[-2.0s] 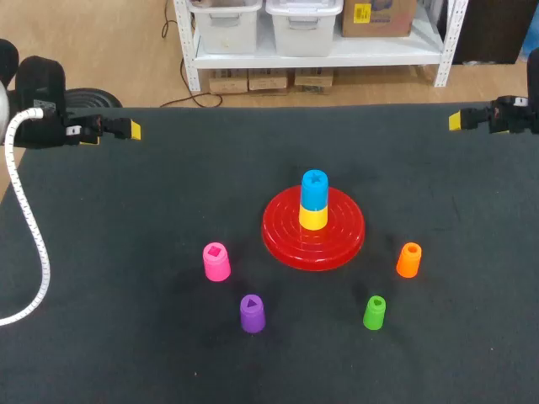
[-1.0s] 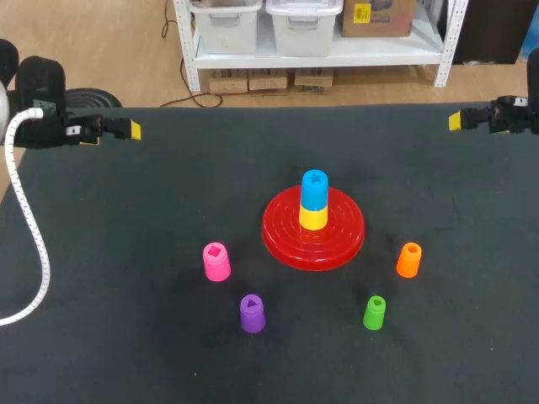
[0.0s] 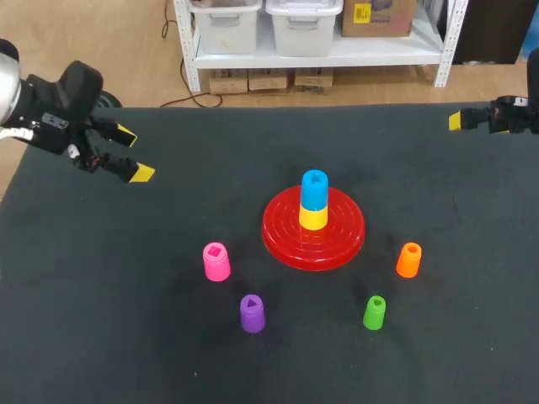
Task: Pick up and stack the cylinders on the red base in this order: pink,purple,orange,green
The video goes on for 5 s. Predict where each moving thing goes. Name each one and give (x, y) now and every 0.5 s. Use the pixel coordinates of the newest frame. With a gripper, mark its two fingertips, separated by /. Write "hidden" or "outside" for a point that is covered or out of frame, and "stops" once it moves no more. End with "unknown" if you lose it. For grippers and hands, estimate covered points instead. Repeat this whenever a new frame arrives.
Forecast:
robot's left gripper: (134, 143)/(148, 175) (144, 150)/(142, 191) (138, 167)/(128, 209) (133, 179)/(113, 224) stops
robot's right gripper: (452, 125)/(490, 128) (452, 125)/(490, 128) (452, 125)/(490, 128) (453, 125)/(490, 128) (452, 125)/(490, 128) (453, 125)/(490, 128) (451, 126)/(489, 128) (367, 104)/(408, 87) (282, 162)/(313, 124) (248, 206)/(268, 167) (227, 235)/(246, 196)

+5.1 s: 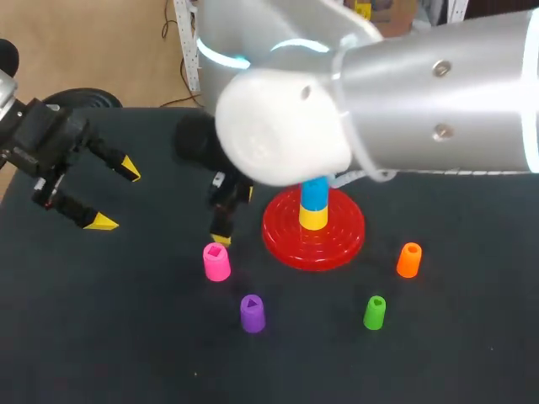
pink cylinder: (216, 262) (216, 262) (216, 262) (216, 262) (216, 262) (216, 262) (216, 265) (240, 223) (264, 180) (288, 138) (302, 146)
robot's right gripper: (224, 242)/(241, 202) (203, 268)/(219, 226) (210, 268)/(227, 229) (207, 275)/(224, 236) (206, 279)/(224, 240) (206, 277)/(222, 243) (211, 268)/(219, 252) (213, 251)/(222, 235) (237, 176)/(248, 160) (282, 139)/(297, 126) (303, 143)/(319, 132)

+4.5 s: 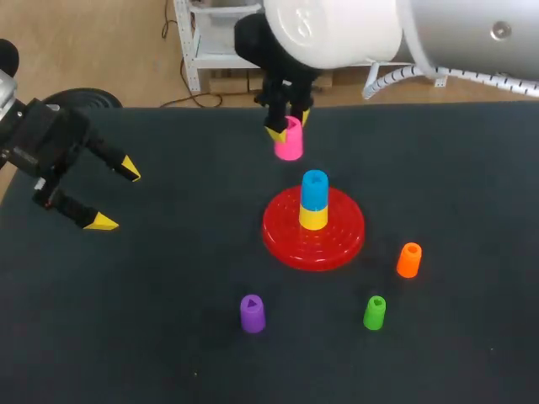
pink cylinder: (288, 138) (302, 146) (317, 153) (318, 164) (314, 168) stops
robot's right gripper: (282, 139)/(297, 126) (303, 143)/(319, 132) (310, 152)/(326, 142) (313, 164)/(328, 154) (307, 167)/(322, 157) (308, 169)/(323, 159) (312, 170)/(327, 161) (312, 174)/(327, 164) (309, 173)/(324, 163) (298, 179)/(333, 156) (275, 181)/(309, 146)

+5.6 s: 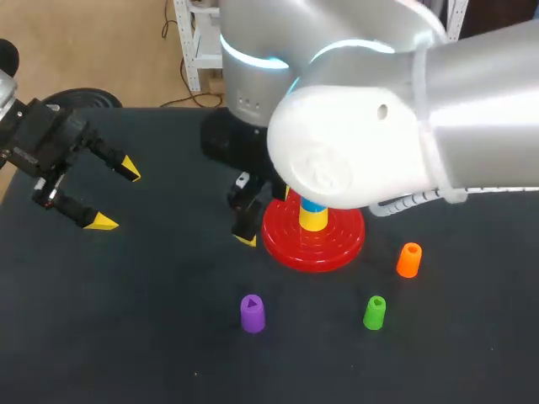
robot's right gripper: (250, 240)/(278, 198) (247, 234)/(281, 194) (240, 276)/(269, 239) (235, 304)/(265, 266) (238, 320)/(269, 281) (241, 323)/(270, 283) (238, 327)/(268, 287) (239, 330)/(269, 290) stops

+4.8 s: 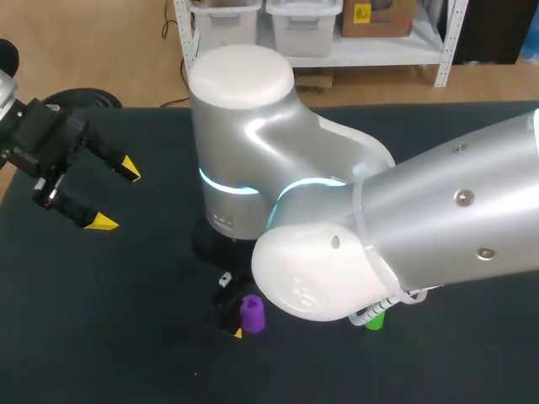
purple cylinder: (253, 314) (253, 314) (250, 311) (269, 252) (289, 193) (307, 145) (320, 140) (316, 140) (316, 143) stops
robot's right gripper: (238, 331)/(270, 290) (249, 320)/(264, 300) (248, 315)/(260, 299) (256, 259)/(267, 242) (278, 177)/(291, 161) (307, 148)/(322, 134) (316, 146)/(330, 133) (316, 146)/(330, 135) (313, 146)/(327, 135) (312, 147)/(326, 136) (314, 152)/(328, 140)

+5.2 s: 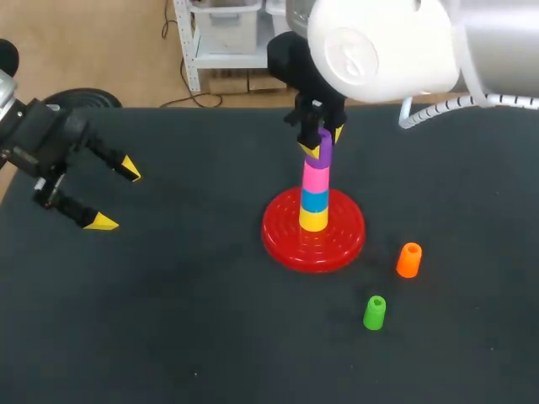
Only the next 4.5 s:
robot's right gripper: (316, 154)/(330, 142) (313, 150)/(327, 139) (313, 152)/(326, 140) (312, 155)/(326, 144) (313, 154)/(327, 143) (297, 162)/(331, 133) (313, 187)/(356, 151) (341, 248)/(385, 214) (346, 272)/(387, 240) (356, 280)/(400, 251)

